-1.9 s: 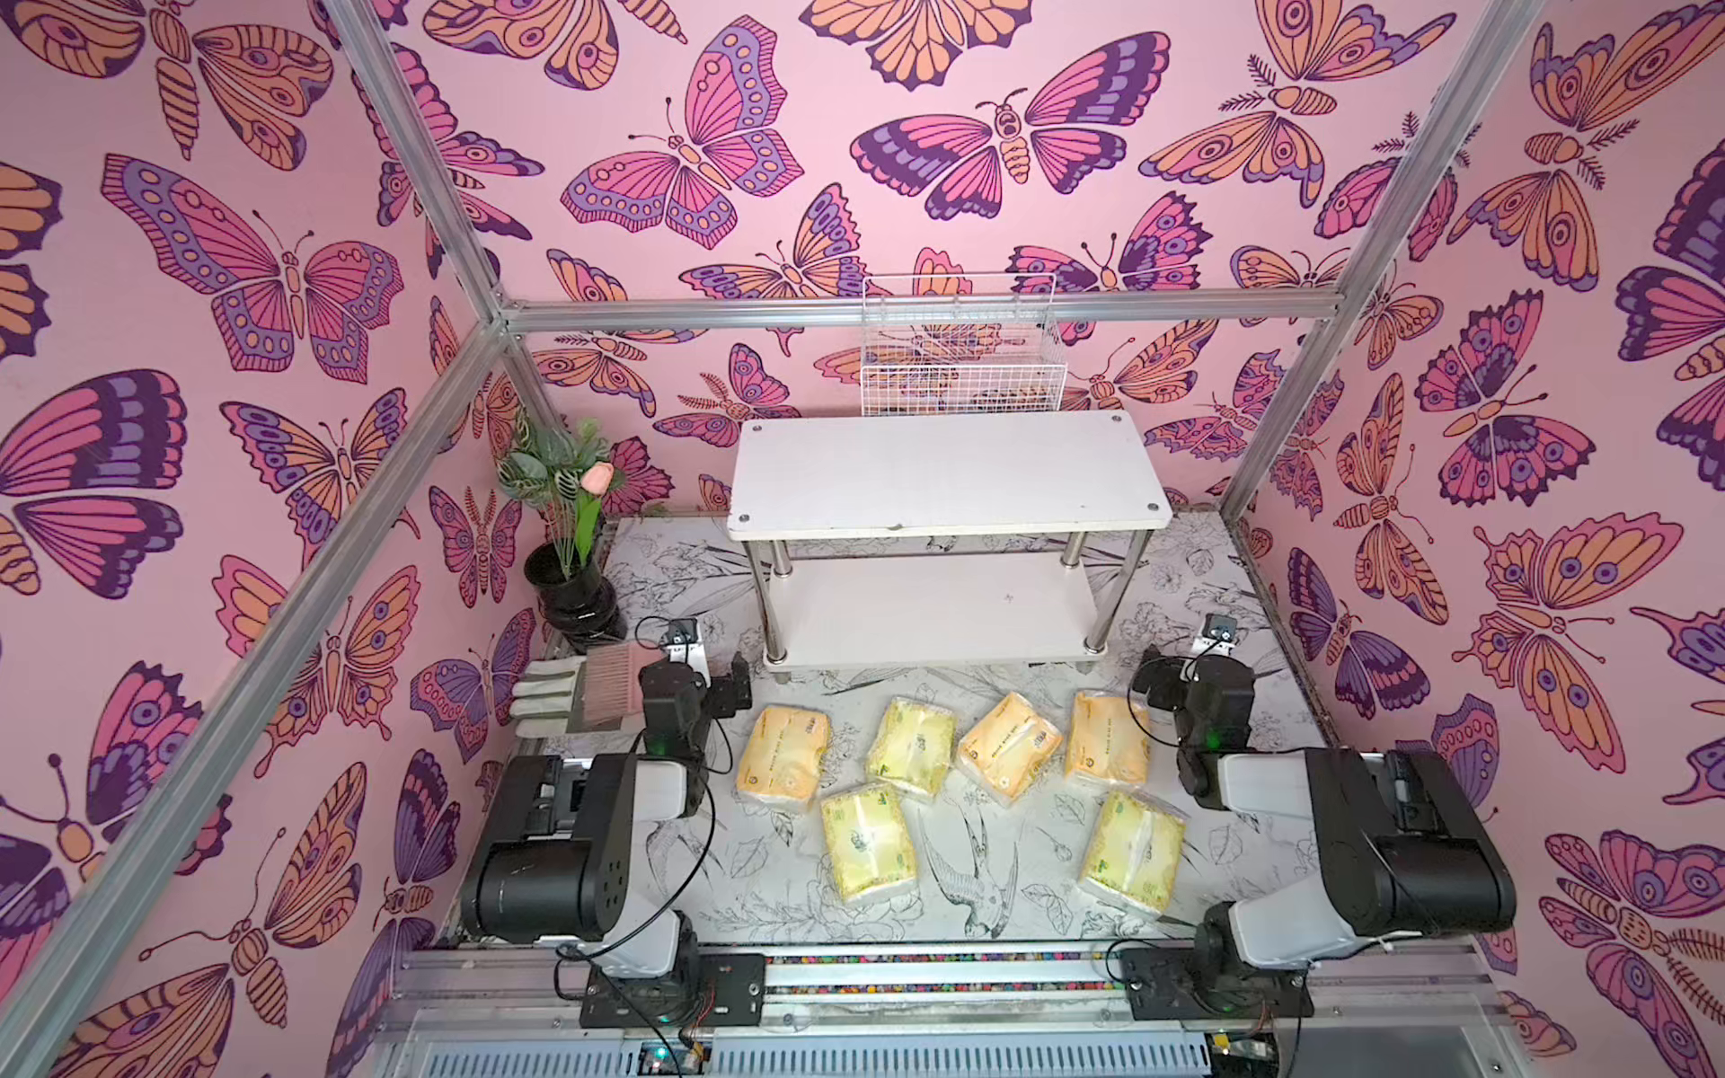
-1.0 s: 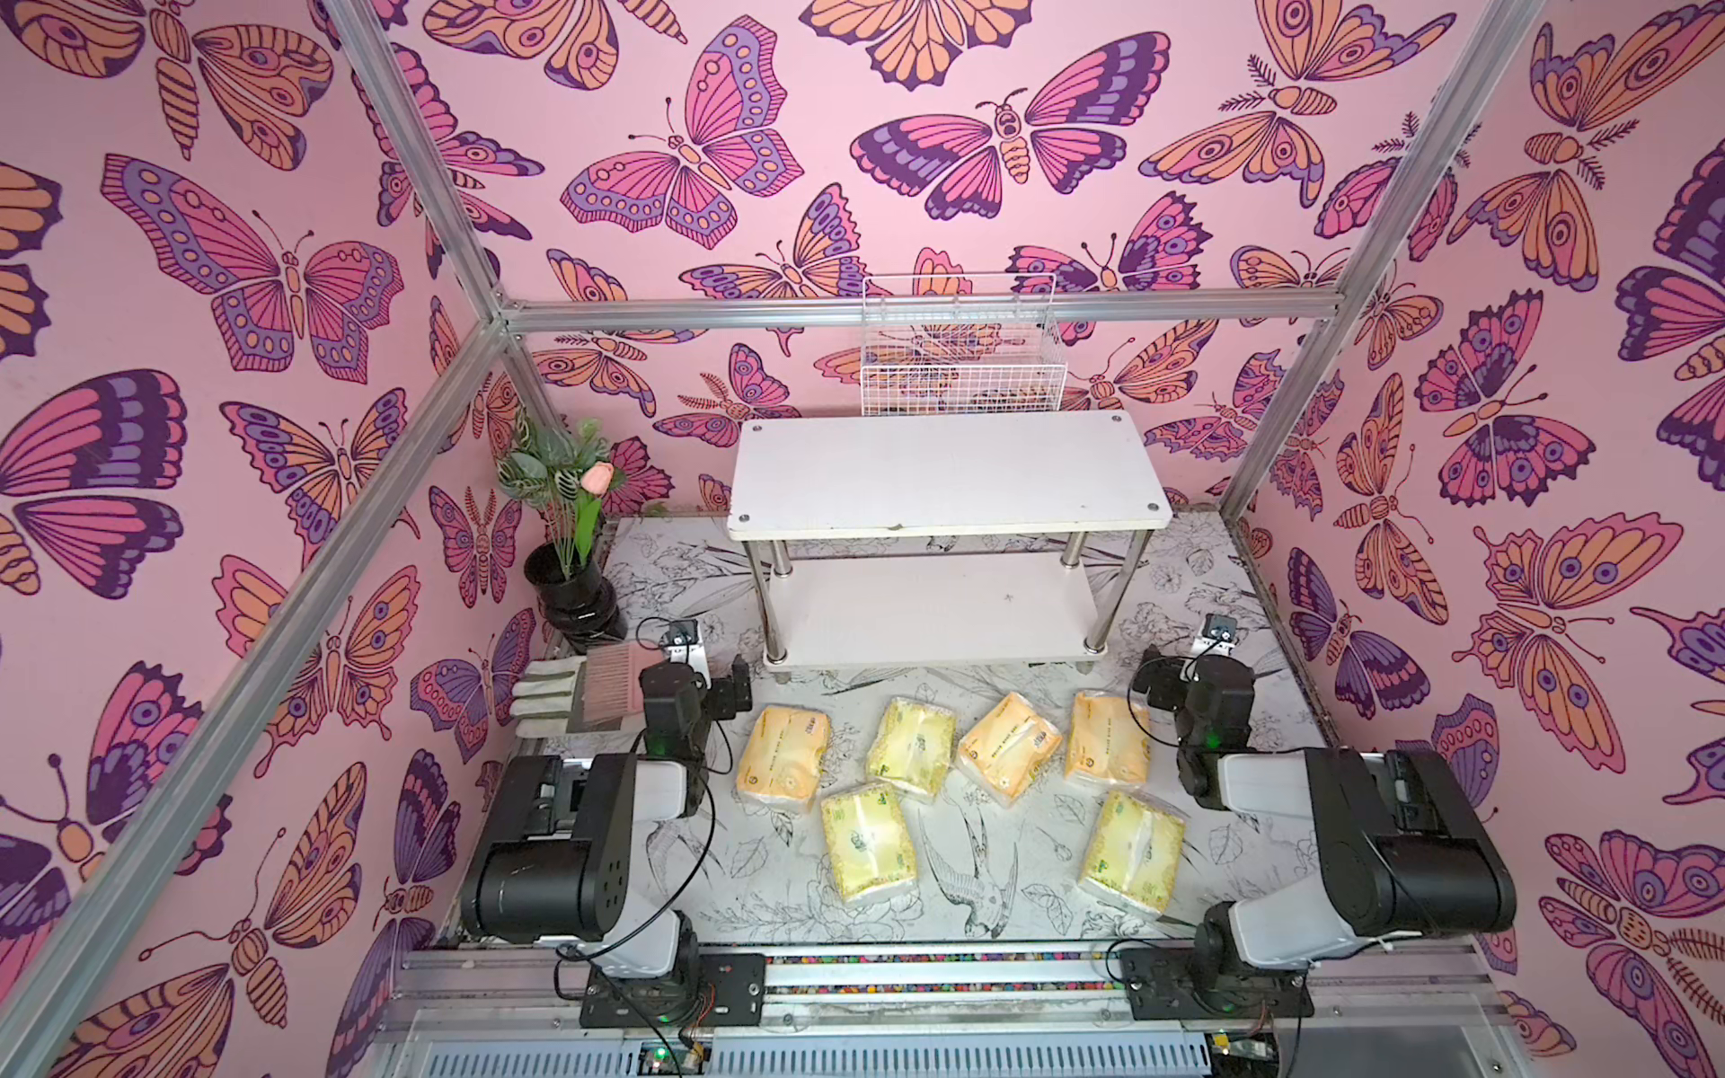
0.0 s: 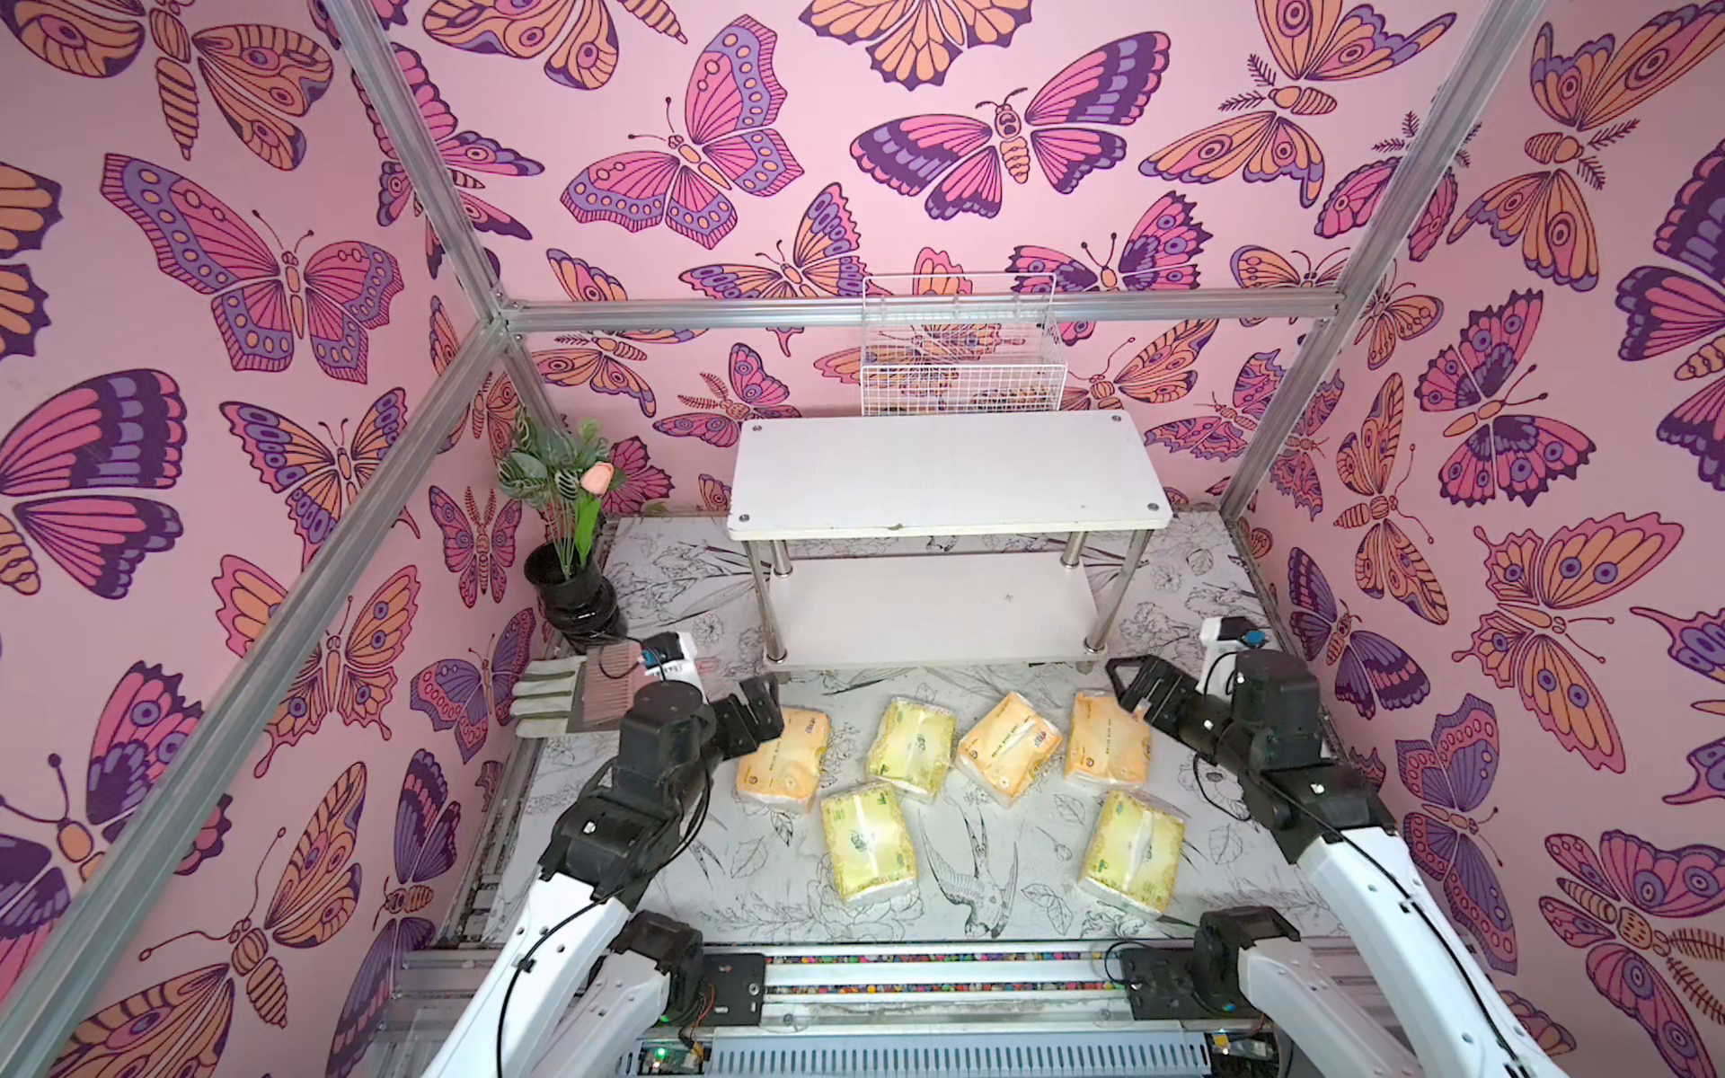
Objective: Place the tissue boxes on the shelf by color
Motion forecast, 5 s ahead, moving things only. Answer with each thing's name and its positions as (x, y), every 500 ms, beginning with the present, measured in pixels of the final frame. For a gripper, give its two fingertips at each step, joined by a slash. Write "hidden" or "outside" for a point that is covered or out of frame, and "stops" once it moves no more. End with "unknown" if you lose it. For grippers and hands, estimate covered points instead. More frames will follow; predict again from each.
yellow tissue pack: (868, 841) (868, 841) (868, 841) (866, 841) (865, 843) (870, 846) (889, 801) (891, 732) (876, 640) (870, 619) (866, 614)
robot's left gripper: (707, 701)/(774, 678) (770, 852)/(837, 831) (802, 861)/(860, 835) (821, 850)/(872, 822) (832, 843)/(879, 813) (839, 838)/(885, 809) (831, 790)/(882, 765) (739, 745)/(809, 722) (715, 749)/(787, 726) stops
robot's right gripper: (1109, 664)/(1159, 695) (961, 827)/(1015, 829) (901, 850)/(948, 844) (887, 857)/(931, 854) (866, 862)/(901, 864) (886, 873)/(902, 878) (900, 844)/(908, 846) (922, 745)/(926, 747) (892, 646)/(896, 649) (876, 618)/(887, 630) (892, 606)/(914, 625)

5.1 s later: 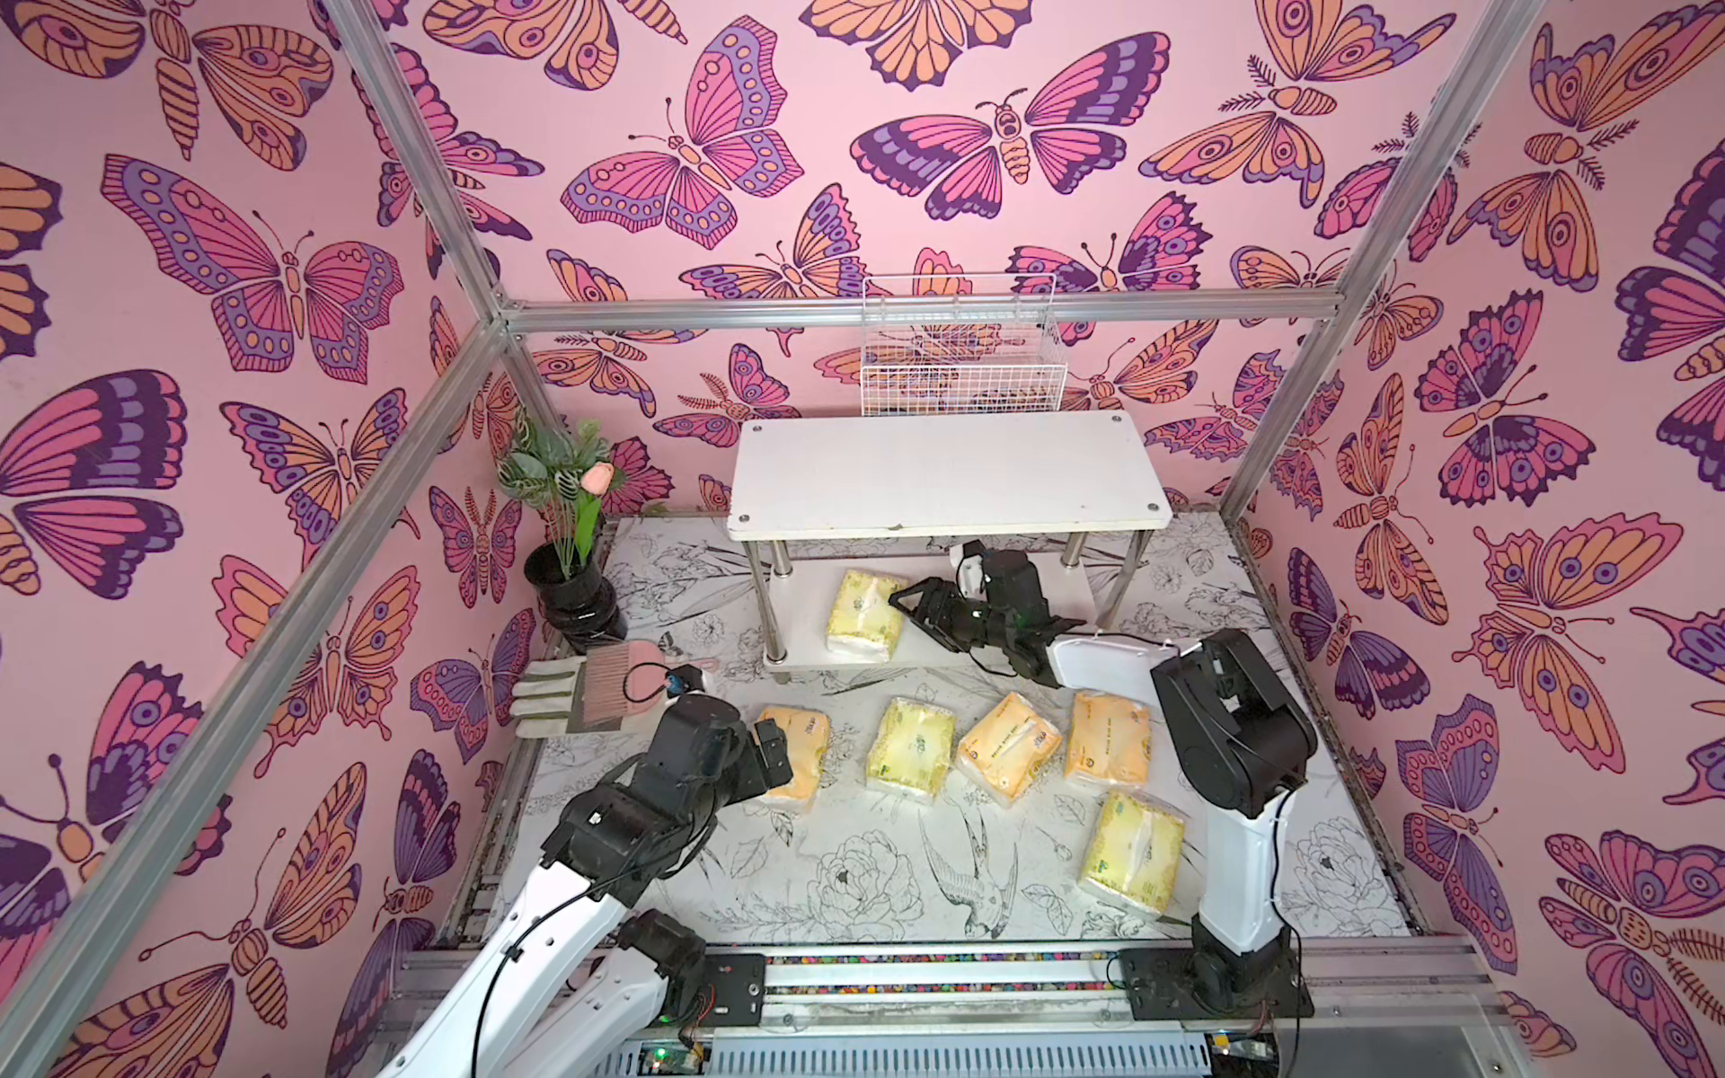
robot's left gripper: (711, 759)/(783, 736) (711, 764)/(783, 740) (713, 770)/(784, 745) (714, 771)/(785, 746) (715, 773)/(786, 747) (715, 777)/(785, 750) (715, 777)/(785, 751) (729, 773)/(800, 753) (763, 772)/(833, 761) (779, 768)/(848, 757) (818, 758)/(882, 751)
robot's right gripper: (890, 599)/(912, 617) (879, 593)/(900, 614) (869, 586)/(888, 608) (878, 601)/(898, 622) (863, 598)/(883, 619) (861, 596)/(881, 618) (864, 603)/(887, 627) (903, 622)/(930, 643) (899, 740)/(942, 747) (939, 773)/(987, 779) (963, 763)/(1009, 774)

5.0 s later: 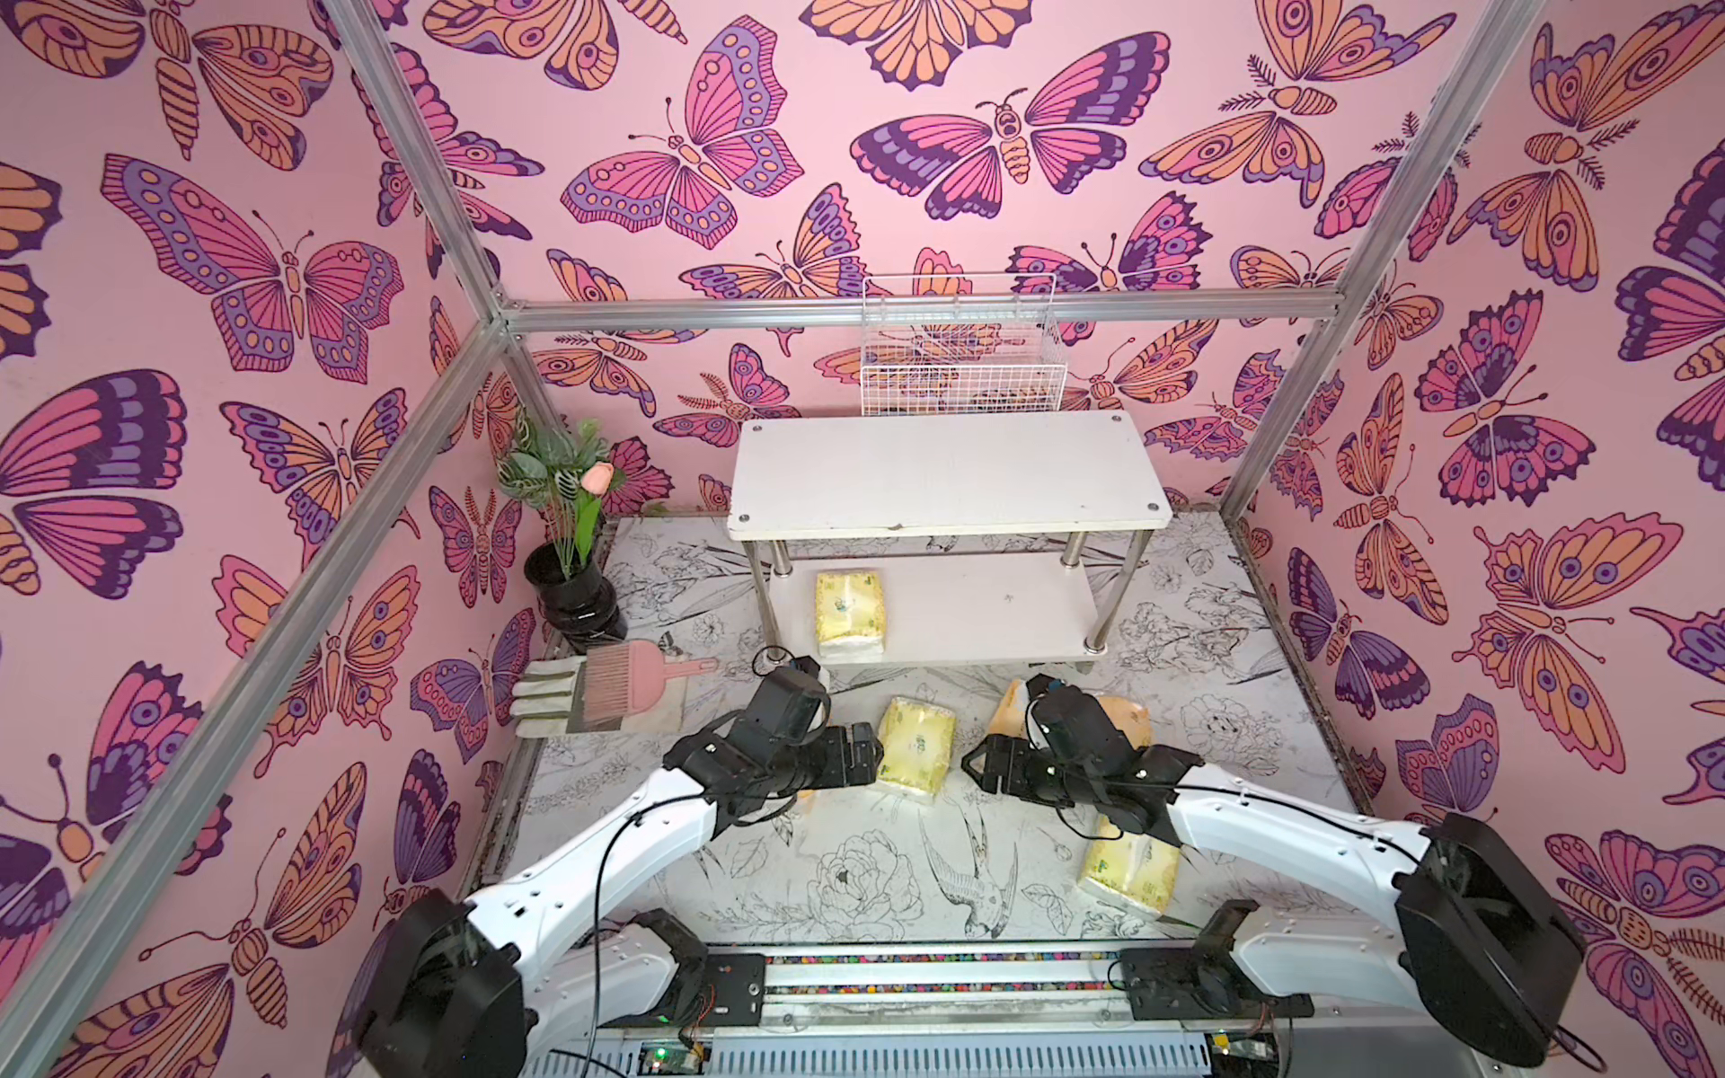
yellow tissue pack: (914, 747) (911, 747) (911, 747) (914, 747) (918, 753) (926, 755) (962, 683) (960, 650) (946, 630) (935, 615) (934, 617)
robot's left gripper: (818, 758)/(882, 751) (853, 746)/(913, 740) (874, 740)/(931, 733) (886, 741)/(941, 730) (890, 749)/(944, 738) (864, 685)/(927, 679) (767, 674)/(842, 671) (761, 725)/(834, 723) (762, 741)/(834, 736) stops
robot's right gripper: (963, 763)/(1009, 774) (938, 772)/(976, 788) (916, 765)/(949, 784) (910, 755)/(933, 777) (908, 770)/(920, 782) (918, 783)/(924, 789) (954, 713)/(960, 718) (951, 645)/(958, 650) (932, 636)/(943, 642) (939, 626)/(970, 640) (942, 616)/(974, 631)

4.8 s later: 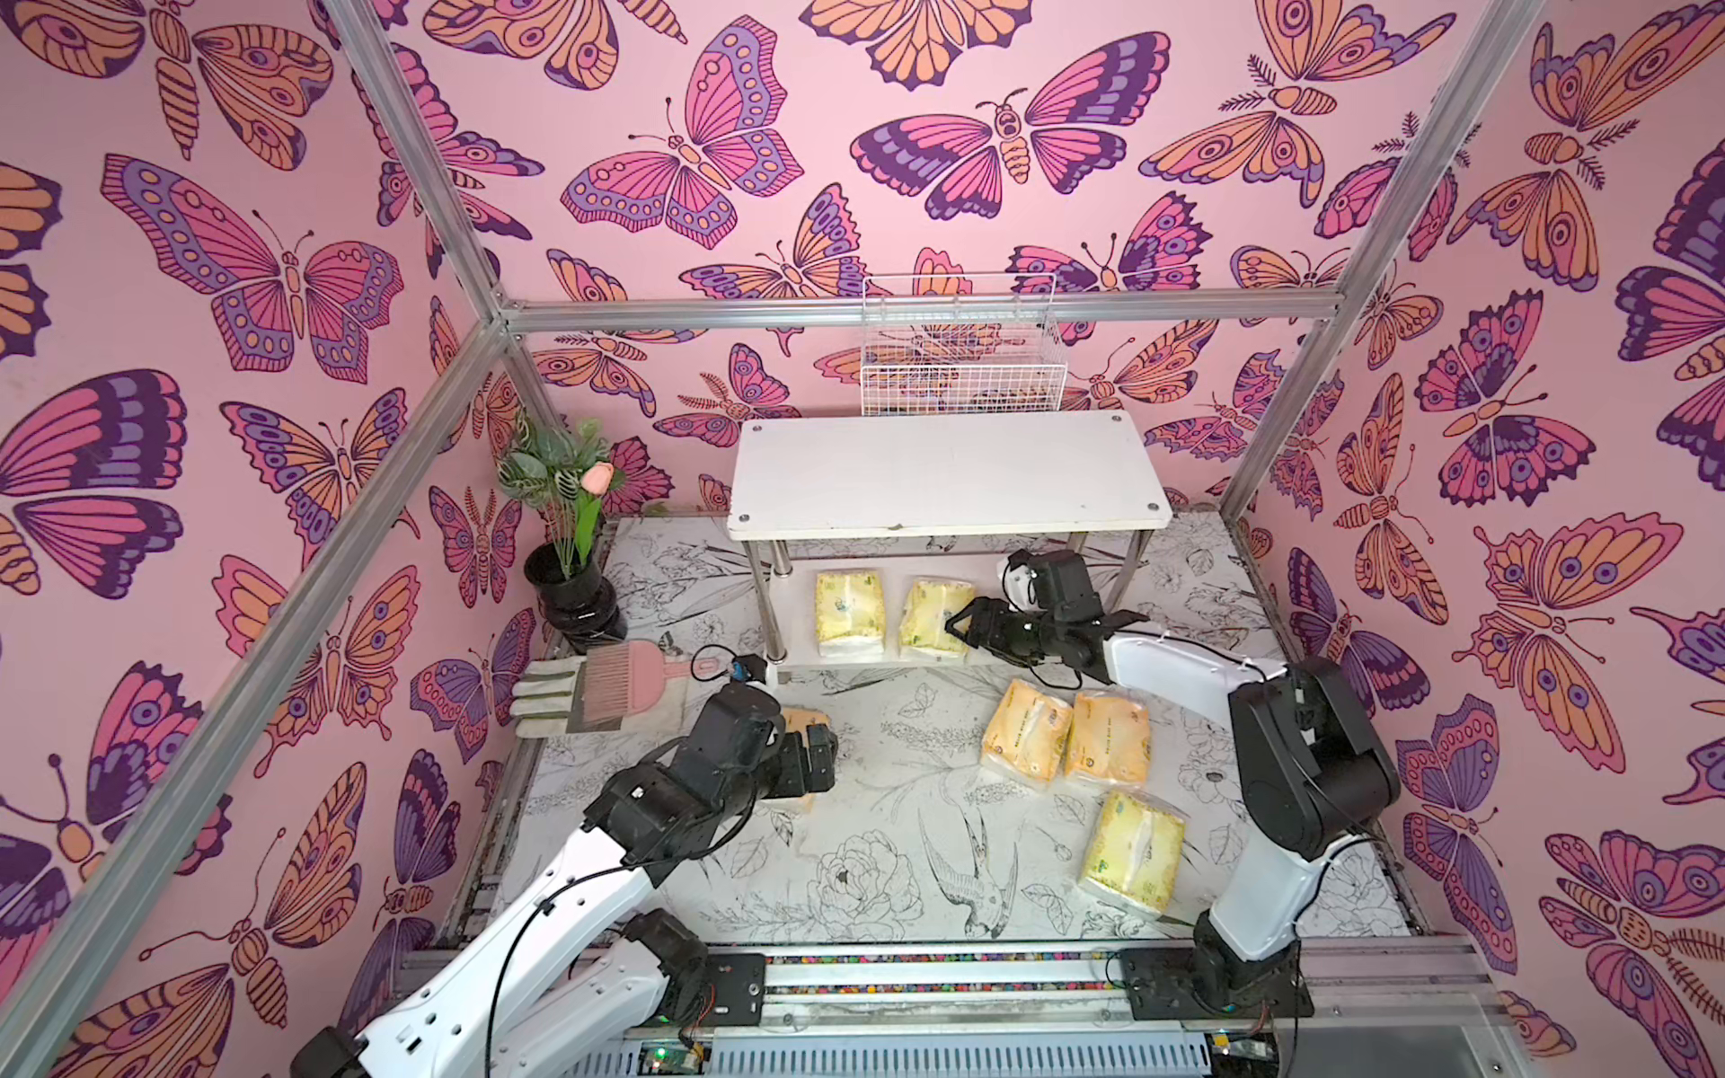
yellow tissue pack: (1132, 849) (1132, 849) (1132, 849) (1132, 849) (1132, 849) (1132, 849) (1132, 849) (1132, 849) (1130, 848) (1093, 836) (1031, 820)
robot's left gripper: (765, 748)/(836, 742) (764, 751)/(835, 745) (764, 751)/(835, 745) (764, 751)/(835, 745) (763, 752)/(834, 745) (763, 752)/(834, 745) (766, 754)/(837, 748) (792, 755)/(860, 752) (805, 754)/(872, 752) stops
robot's right gripper: (947, 625)/(979, 640) (934, 600)/(964, 616) (955, 626)/(986, 643) (917, 660)/(947, 676) (901, 630)/(930, 646) (906, 638)/(936, 654) (973, 656)/(1009, 673) (1104, 754)/(1170, 796) (1130, 812)/(1197, 864) (1083, 805)/(1137, 856) (1014, 787)/(1065, 829)

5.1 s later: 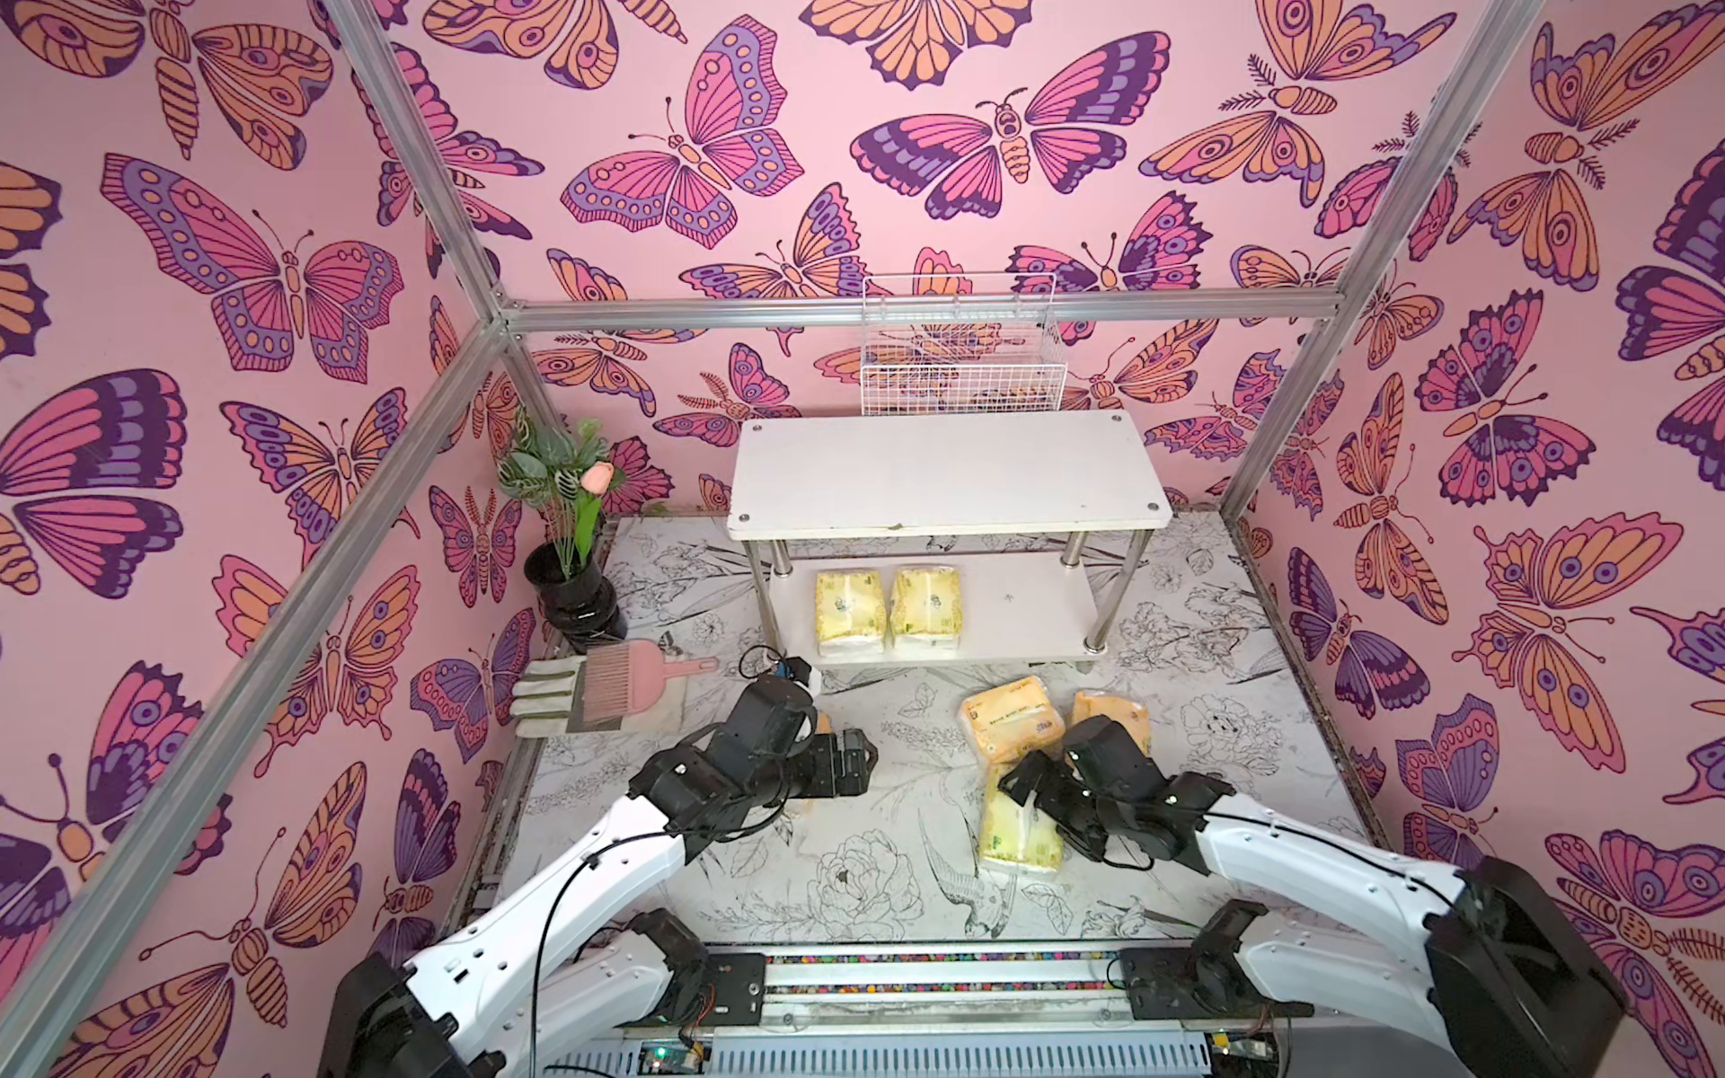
yellow tissue pack: (1019, 817) (969, 811) (950, 808) (947, 808) (942, 811) (941, 813) (965, 765) (996, 705) (1027, 644) (1037, 631) (1043, 617)
robot's left gripper: (810, 758)/(877, 755) (821, 781)/(885, 774) (866, 800)/(927, 791) (895, 803)/(951, 784) (922, 790)/(968, 764) (923, 793)/(968, 768) (893, 753)/(948, 737) (810, 724)/(876, 716) (799, 739)/(867, 731) (797, 747)/(864, 739) (798, 756)/(865, 747)
robot's right gripper: (1001, 785)/(1052, 825) (938, 753)/(986, 785) (987, 800)/(1031, 825) (953, 806)/(987, 825) (935, 804)/(954, 827) (945, 816)/(954, 831) (953, 786)/(955, 793) (1035, 685)/(1040, 693) (1031, 650)/(1037, 659) (1031, 632)/(1036, 642) (1040, 619)/(1044, 629)

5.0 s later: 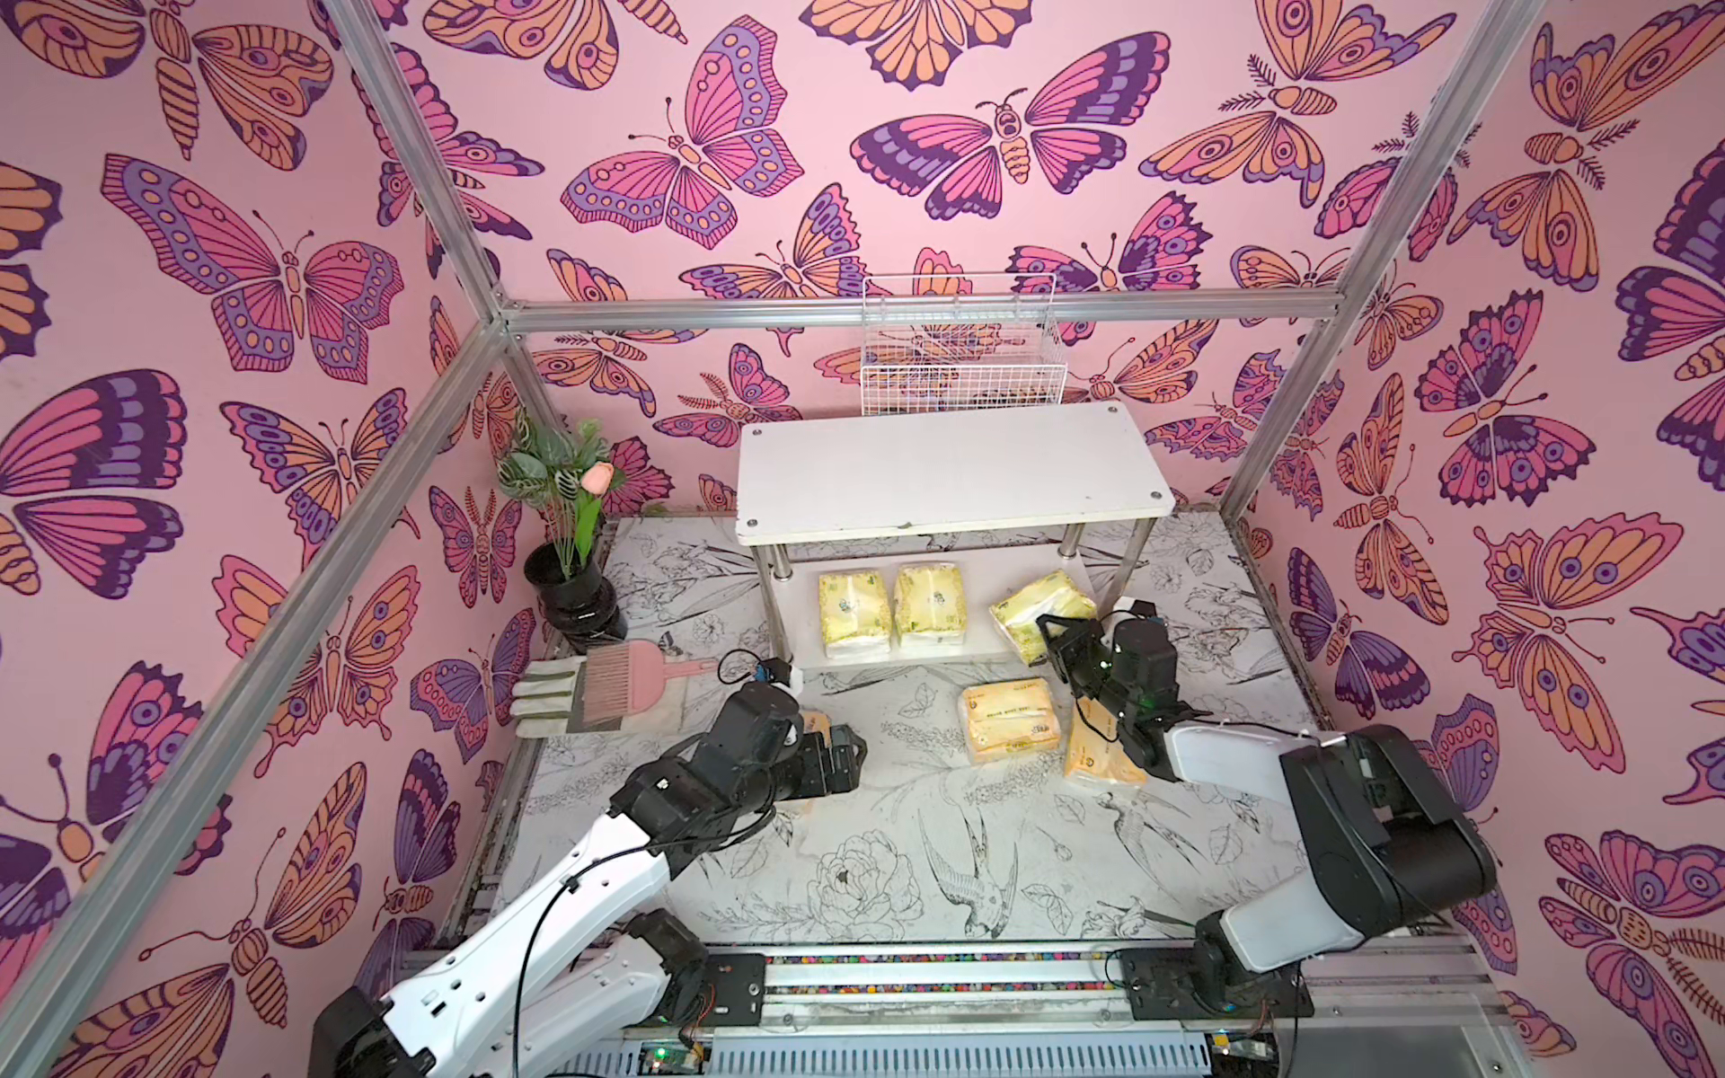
yellow tissue pack: (1043, 617) (1043, 617) (1051, 627) (1051, 628) (1046, 613) (1043, 604) (1041, 604) (1039, 604) (1036, 600) (1028, 593) (1019, 587)
robot's right gripper: (1040, 619)/(1044, 629) (1039, 604)/(1048, 638) (1049, 609)/(1068, 650) (1020, 645)/(1046, 684) (989, 607)/(1015, 645) (966, 594)/(991, 628) (1030, 613)/(1067, 642) (1047, 629)/(1093, 658) (1030, 626)/(1074, 655) (1011, 615)/(1052, 643) (968, 613)/(1009, 638)

